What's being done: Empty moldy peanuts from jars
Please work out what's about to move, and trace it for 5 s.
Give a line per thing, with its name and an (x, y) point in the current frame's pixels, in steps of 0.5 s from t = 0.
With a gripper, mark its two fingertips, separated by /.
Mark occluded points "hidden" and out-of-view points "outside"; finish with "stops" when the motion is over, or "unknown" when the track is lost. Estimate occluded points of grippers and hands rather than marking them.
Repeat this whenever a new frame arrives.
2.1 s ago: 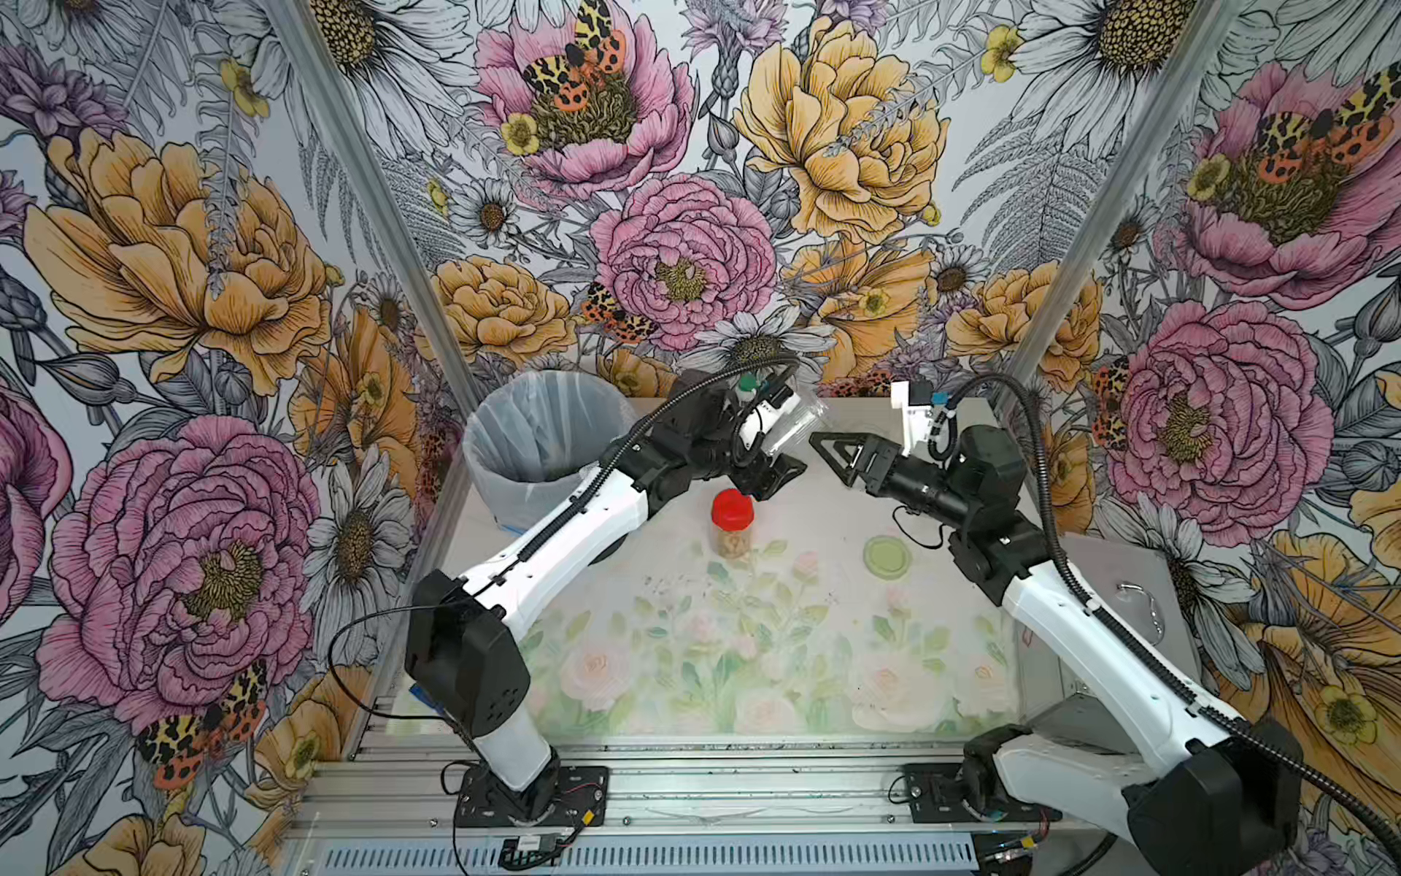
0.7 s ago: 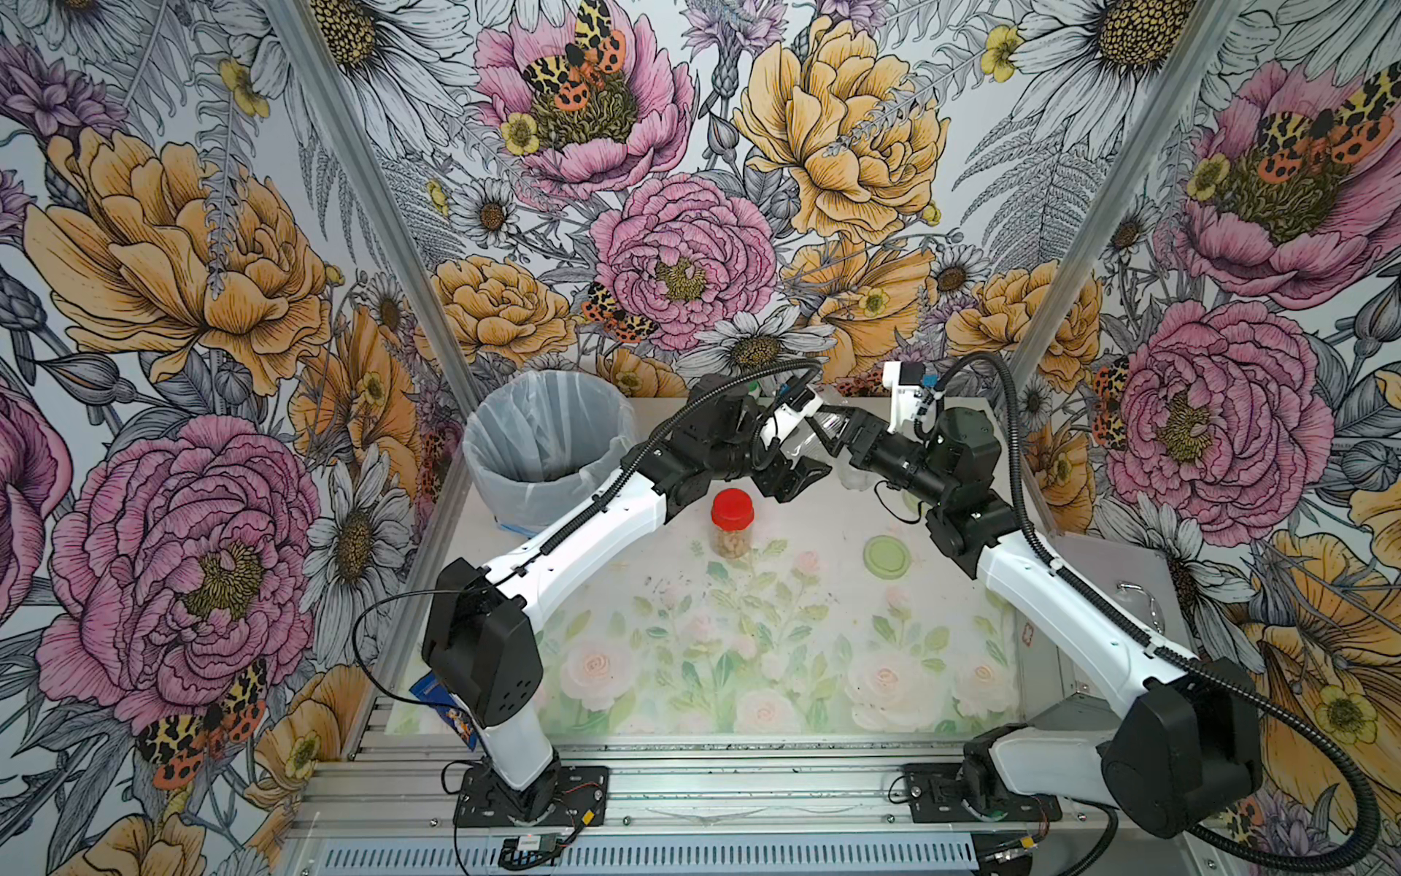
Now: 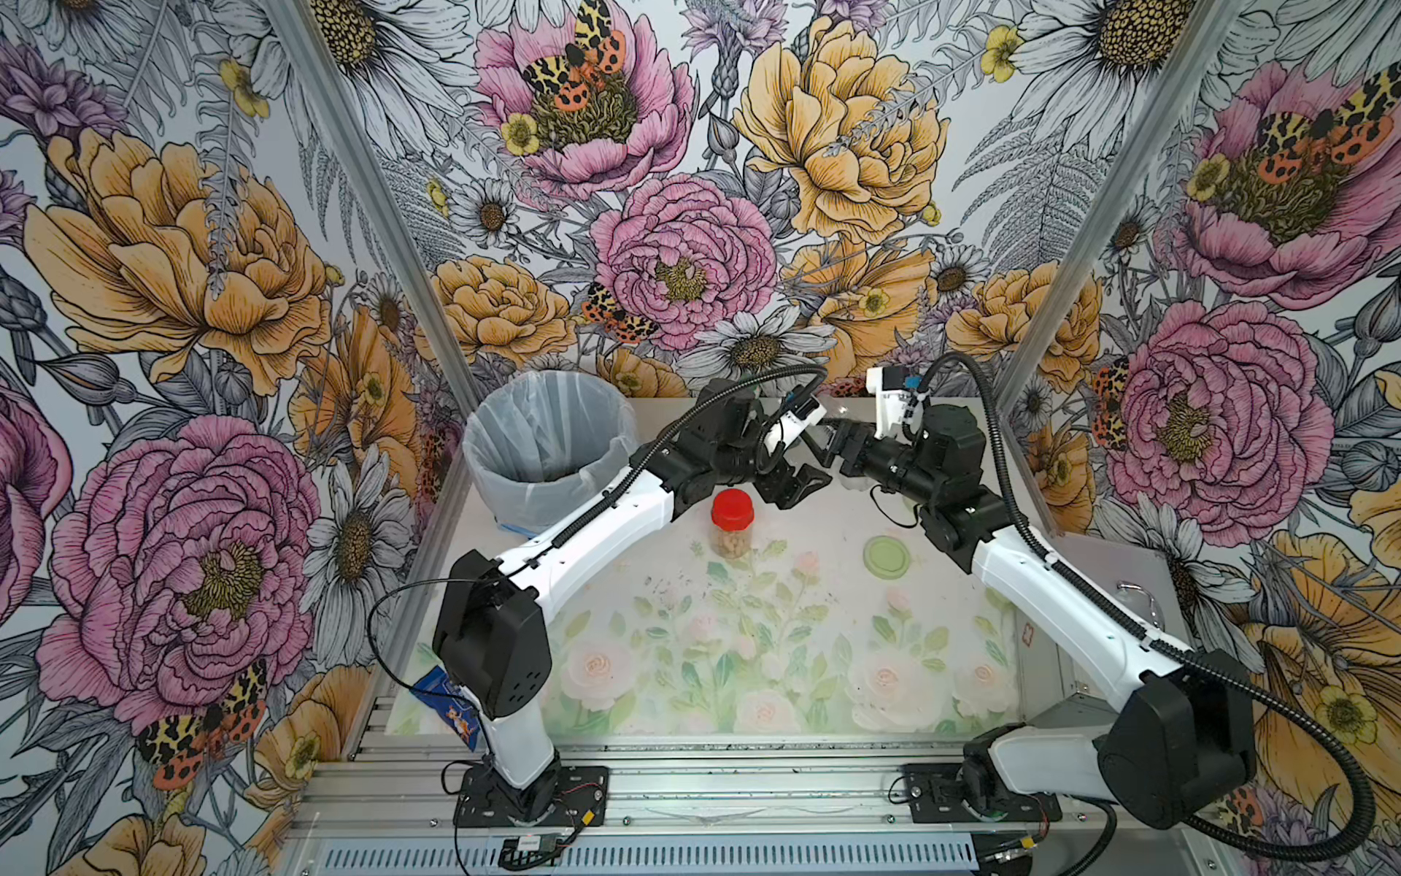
empty clear jar: (814, 436) (810, 448) (806, 459) (803, 470) stops
robot's left gripper: (800, 443)/(828, 479) (791, 454)/(822, 499) (733, 470)/(776, 509) (710, 465)/(761, 496) (704, 460)/(757, 491) (699, 456)/(752, 486) (696, 460)/(748, 487) (699, 465)/(750, 491) (699, 469)/(749, 497) (683, 457)/(737, 482) (661, 474)/(717, 498)
robot's right gripper: (800, 421)/(826, 424) (812, 432)/(849, 432) (788, 457)/(825, 448) (778, 452)/(814, 439) (778, 458)/(815, 446) (778, 462)/(818, 451) (776, 479)/(820, 467) (779, 495)/(826, 480) (791, 502)/(842, 487) (751, 538)/(800, 511) (699, 541)/(744, 509)

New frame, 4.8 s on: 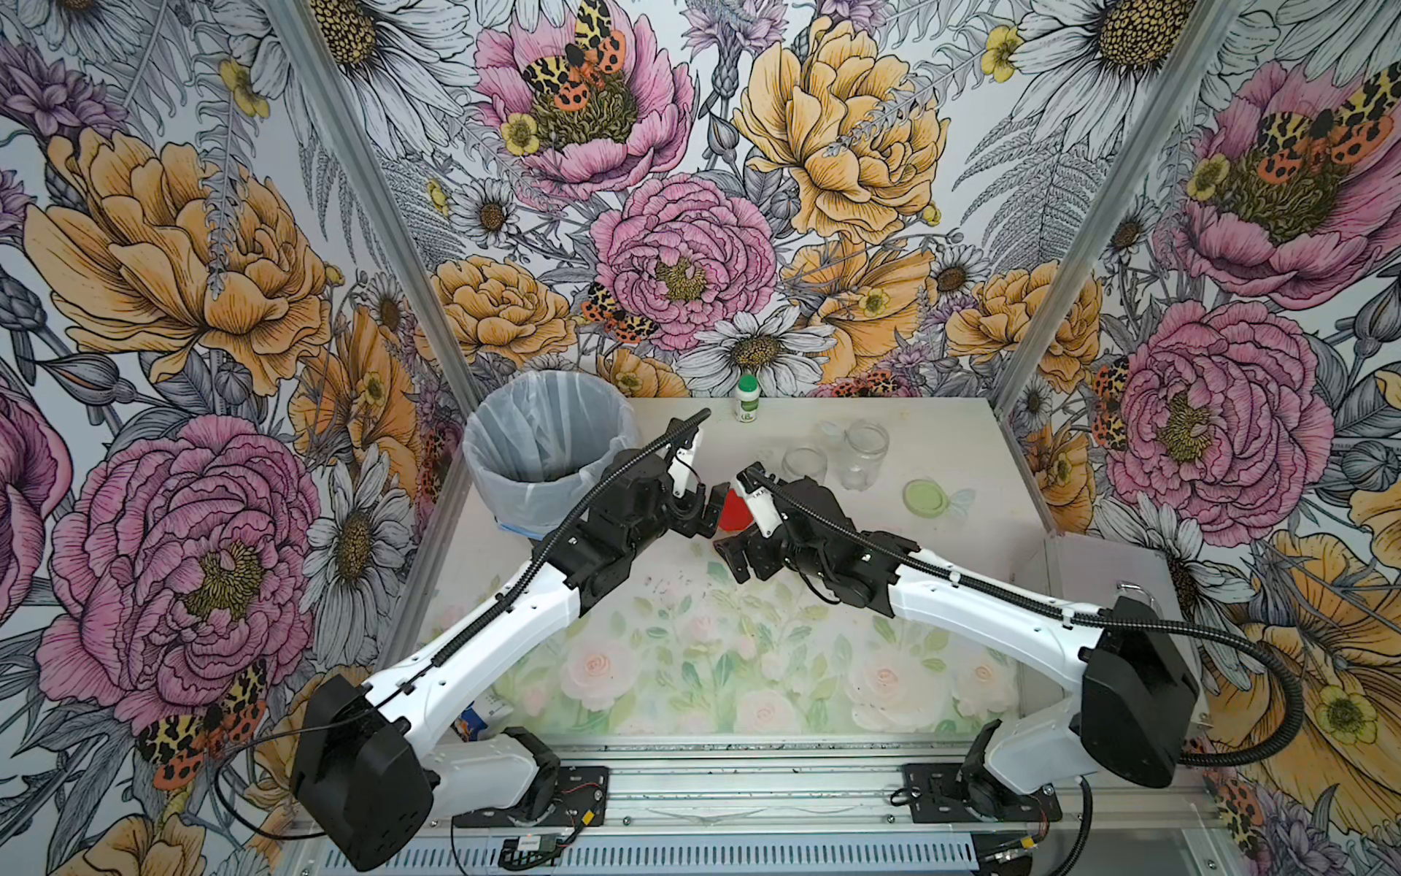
clear peanut jar: (733, 530) (733, 530) (731, 523) (741, 507) (751, 491) (760, 479) stops
red lid: (733, 508) (729, 508) (731, 502) (745, 483) (759, 465) (776, 451) (784, 448) (782, 449) (785, 450) stops
robot's left gripper: (671, 462)/(727, 487) (648, 471)/(706, 493) (615, 474)/(675, 484) (621, 472)/(680, 483) (635, 472)/(692, 488) (713, 482)/(753, 523) (738, 472)/(774, 518) (741, 458)/(778, 505) (750, 464)/(778, 500) (756, 471)/(777, 501) (741, 473)/(764, 501)
robot's right gripper: (715, 545)/(762, 513) (700, 534)/(746, 502) (715, 519)/(760, 494) (709, 521)/(747, 500) (722, 514)/(752, 501) (766, 451)/(796, 449) (760, 461)/(786, 460) (755, 465)/(780, 464) (756, 460)/(780, 458) (762, 464)/(797, 462) (810, 431)/(845, 444)

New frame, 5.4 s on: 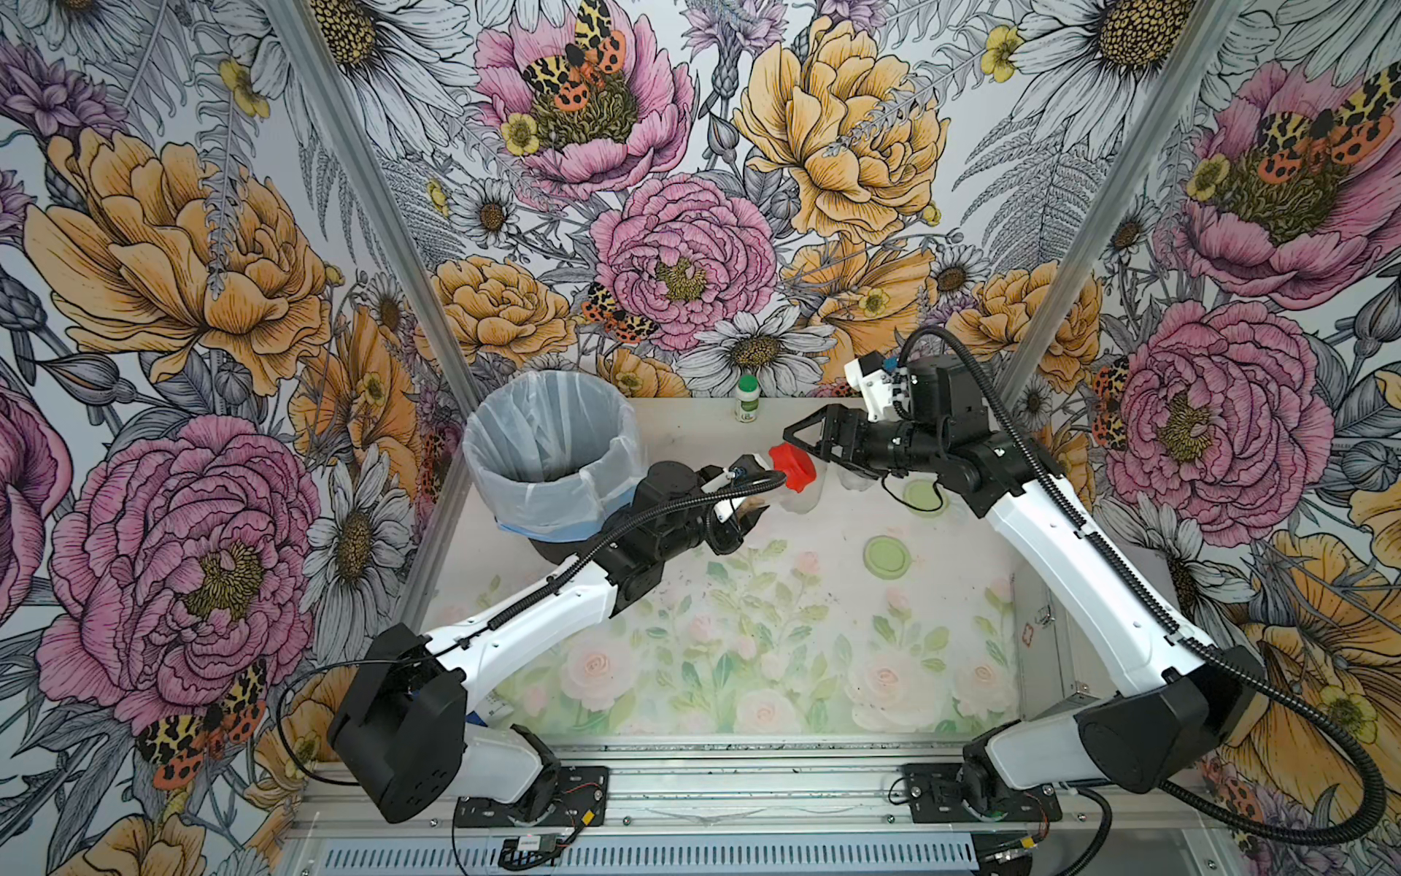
robot's right gripper: (787, 433)/(820, 448) (781, 448)/(815, 461) (778, 458)/(801, 464) (774, 464)/(795, 463) (763, 482)/(789, 482) (766, 472)/(797, 472) (772, 474)/(793, 471) (781, 514)/(792, 483) (801, 473)/(830, 458) (777, 445)/(812, 457) (766, 443)/(803, 454)

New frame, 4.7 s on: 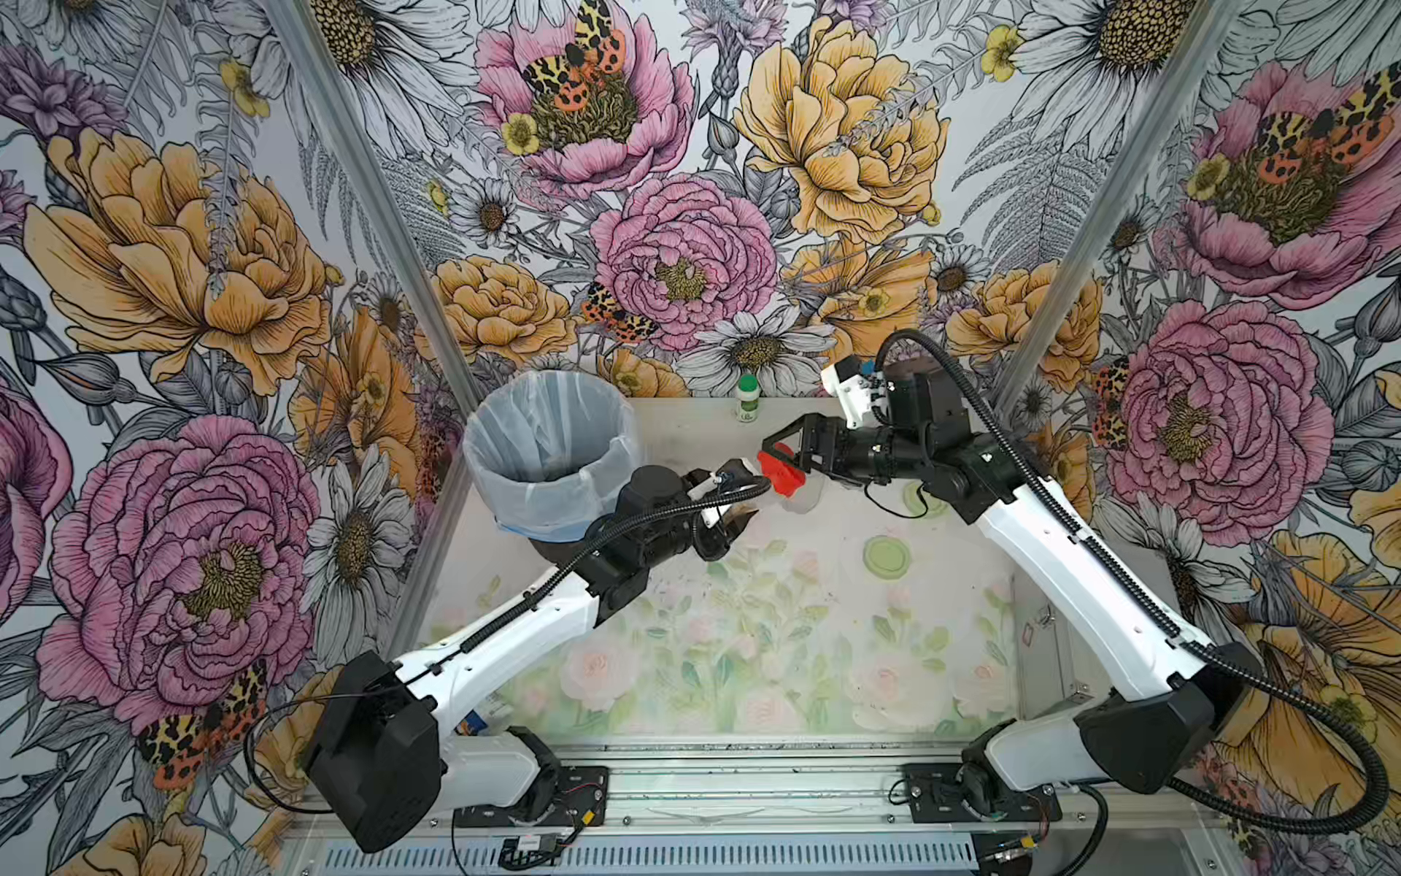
clear peanut jar: (749, 491) (749, 491) (749, 491) (744, 493) (739, 496) (738, 532) (755, 488) (766, 495) (766, 495) (762, 499) (755, 510)
red lid: (781, 469) (781, 469) (781, 469) (776, 472) (770, 477) (775, 517) (788, 469) (806, 473) (804, 473) (799, 478) (791, 494)
robot's left gripper: (731, 480)/(755, 511) (731, 479)/(755, 511) (731, 479)/(755, 511) (728, 478)/(753, 509) (726, 484)/(749, 515) (734, 533)/(748, 565) (743, 481)/(764, 515) (750, 479)/(773, 512) (750, 476)/(774, 509) (749, 475)/(772, 508) (751, 517)/(766, 551)
robot's right gripper: (766, 444)/(801, 456) (765, 447)/(802, 458) (764, 458)/(799, 467) (763, 457)/(790, 464) (755, 466)/(779, 463) (770, 532)/(780, 503) (804, 496)/(830, 474) (801, 453)/(836, 468) (792, 457)/(826, 472) (787, 462)/(811, 470) (784, 514)/(793, 486)

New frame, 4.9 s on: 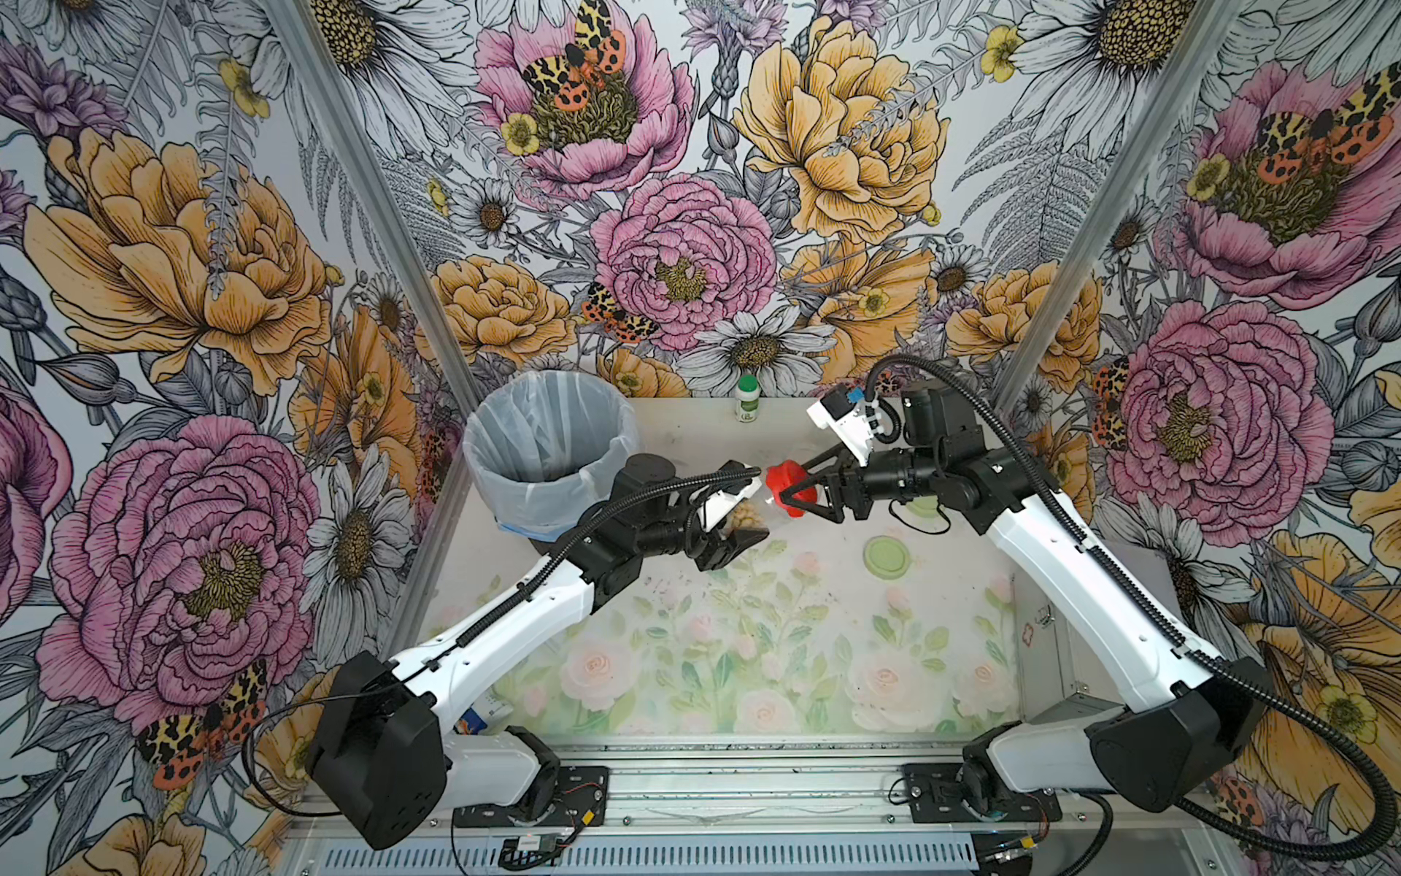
clear peanut jar: (755, 506) (756, 511) (757, 492) (753, 482) (753, 482) (755, 482) (755, 480) (747, 484) (746, 497) (737, 489) (731, 465)
red lid: (790, 488) (792, 495) (790, 474) (786, 459) (786, 460) (788, 458) (788, 458) (783, 466) (797, 481) (817, 496) (833, 518)
robot's left gripper: (750, 501)/(767, 535) (755, 517)/(768, 552) (747, 489)/(765, 523) (733, 468)/(759, 500) (733, 469)/(759, 500) (734, 468)/(760, 500) (735, 468)/(760, 499) (735, 471)/(757, 504) (740, 501)/(756, 536) (716, 491)/(734, 522) (713, 467)/(735, 498)
robot's right gripper: (781, 497)/(795, 477) (788, 525)/(795, 485) (831, 525)/(855, 481) (817, 439)/(845, 463) (784, 427)/(812, 452) (773, 434)/(802, 453) (772, 441)/(799, 455) (771, 454)/(792, 451) (786, 497)/(792, 474) (804, 505)/(813, 480) (822, 526)/(849, 519)

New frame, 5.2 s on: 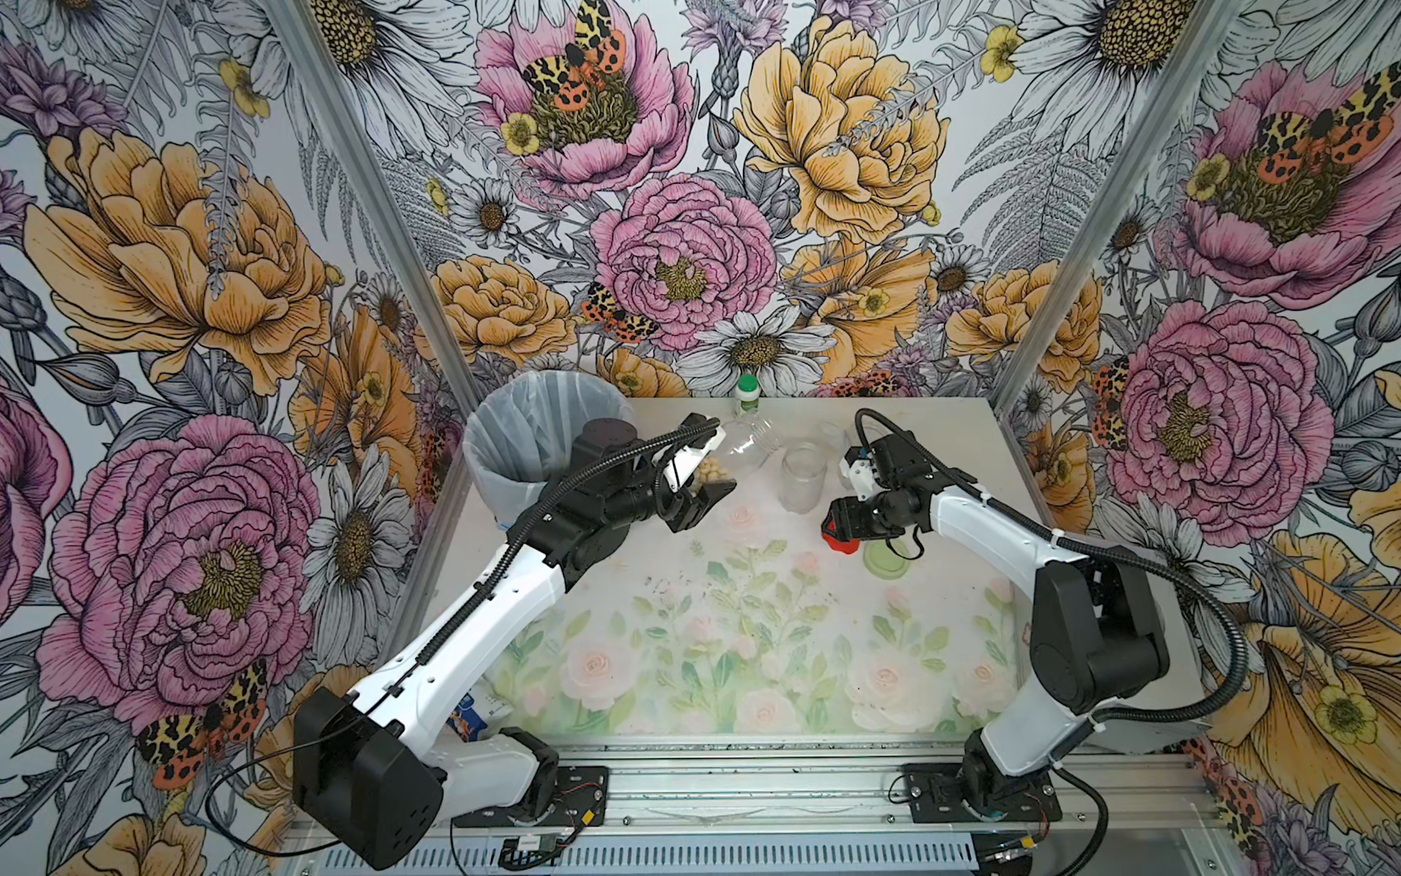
clear peanut jar: (731, 451) (694, 438) (611, 440) (598, 438) (586, 436) (574, 434) (576, 428) (587, 405) (613, 389) (691, 420) (729, 458)
robot's left gripper: (709, 455)/(733, 486) (659, 439)/(689, 468) (558, 450)/(594, 475) (495, 432)/(529, 460) (495, 415)/(512, 452) (501, 397)/(508, 436) (501, 394)/(510, 432) (499, 403)/(520, 438) (571, 383)/(601, 414) (668, 417)/(698, 445) (710, 468)/(741, 494)
robot's right gripper: (824, 529)/(854, 527) (829, 544)/(861, 543) (824, 544)/(862, 544) (820, 543)/(861, 544) (820, 545)/(859, 545) (817, 541)/(856, 543) (815, 547)/(856, 549) (813, 539)/(861, 542) (822, 508)/(871, 509) (841, 487)/(889, 490) (820, 471)/(855, 474)

